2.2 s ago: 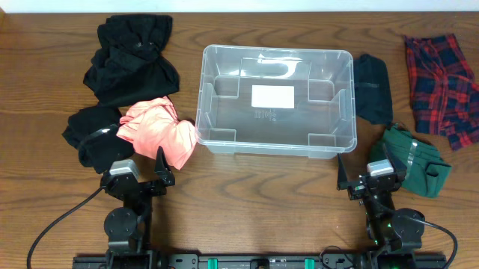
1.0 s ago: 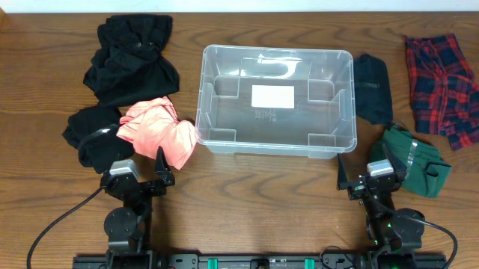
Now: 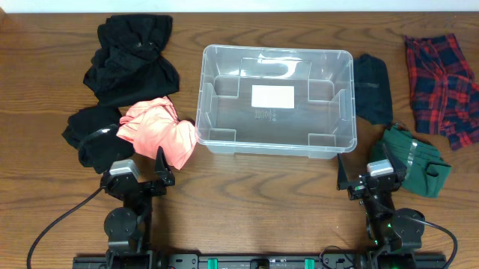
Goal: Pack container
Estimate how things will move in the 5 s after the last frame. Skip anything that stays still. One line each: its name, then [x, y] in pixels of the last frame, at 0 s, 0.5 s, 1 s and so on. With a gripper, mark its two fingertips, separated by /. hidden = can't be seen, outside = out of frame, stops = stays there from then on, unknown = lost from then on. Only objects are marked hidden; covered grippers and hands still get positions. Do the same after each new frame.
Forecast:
large black garment: [132, 62] [132, 62] [132, 62] [132, 62] [132, 62] [132, 62] [132, 62] [133, 62] [133, 61] [123, 55] [118, 42]
robot's left gripper: [122, 155]/[160, 148] [122, 155]/[160, 148] [109, 141]/[153, 136] [100, 61]/[149, 66] [63, 57]/[106, 55] [71, 67]/[109, 65] [89, 73]/[122, 76] [95, 83]/[125, 85] [111, 80]/[112, 80] [101, 68]/[103, 68] [84, 38]/[85, 38]

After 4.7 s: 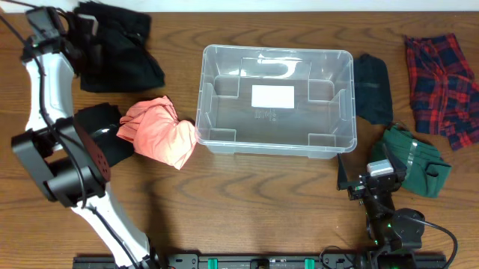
large black garment: [117, 50] [118, 36] [196, 56] [238, 83] [258, 92] [251, 90] [240, 98] [240, 99] [241, 101] stops
robot's left gripper: [93, 55]/[94, 55] [97, 30]/[99, 30] [168, 57]/[170, 57] [219, 72]/[220, 72] [240, 88]/[241, 89] [233, 99]/[237, 100] [219, 108]/[232, 113] [205, 95]/[238, 107] [222, 85]/[228, 86] [217, 87]/[218, 87] [212, 113]/[213, 113]

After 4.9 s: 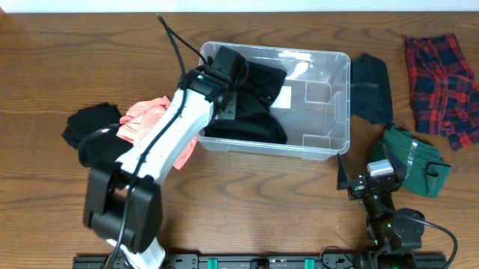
robot's left gripper: [213, 110]/[213, 110] [213, 99]/[213, 99] [222, 92]/[223, 92] [224, 126]/[225, 126] [228, 98]/[229, 98] [226, 119]/[227, 119] [232, 132]/[232, 132] [236, 124]/[237, 124] [195, 99]/[195, 99] [168, 105]/[169, 105] [170, 114]/[171, 114]

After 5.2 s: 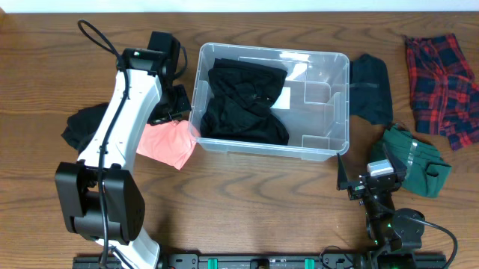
robot's left gripper: [171, 120]/[171, 119] [180, 124]/[181, 124] [181, 126]/[181, 126] [186, 130]/[187, 130] [185, 127]/[186, 127] [161, 119]/[167, 116] [140, 125]/[171, 103] [141, 134]/[166, 110] [143, 134]/[167, 110] [155, 134]/[180, 112] [157, 137]/[181, 116]

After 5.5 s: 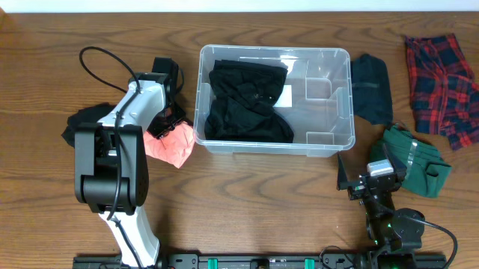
pink garment: [161, 132] [162, 110] [163, 88] [240, 83] [291, 70] [299, 73] [306, 92] [307, 99] stops
robot's left gripper: [160, 134]/[169, 127] [164, 124]/[166, 123] [162, 81]/[165, 80] [252, 72]/[255, 72] [288, 69]/[290, 69] [300, 73]/[302, 73] [295, 86]/[309, 89] [287, 83]/[317, 90] [174, 57]/[213, 52] [83, 114]/[117, 92] [88, 127]/[118, 108]

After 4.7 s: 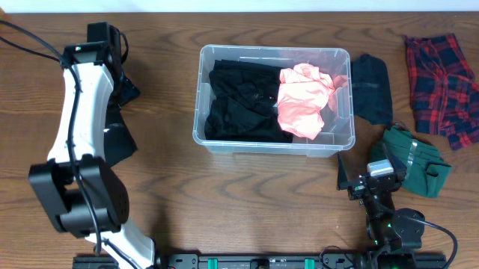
robot's left gripper: [88, 121]/[120, 101] [93, 129]/[122, 110] [97, 130]/[126, 111] [99, 129]/[129, 112] [101, 134]/[133, 119] [112, 142]/[143, 128] [112, 145]/[141, 132] [112, 145]/[136, 136] [114, 143]/[125, 139] [118, 141]/[120, 140] [116, 113]/[118, 112]

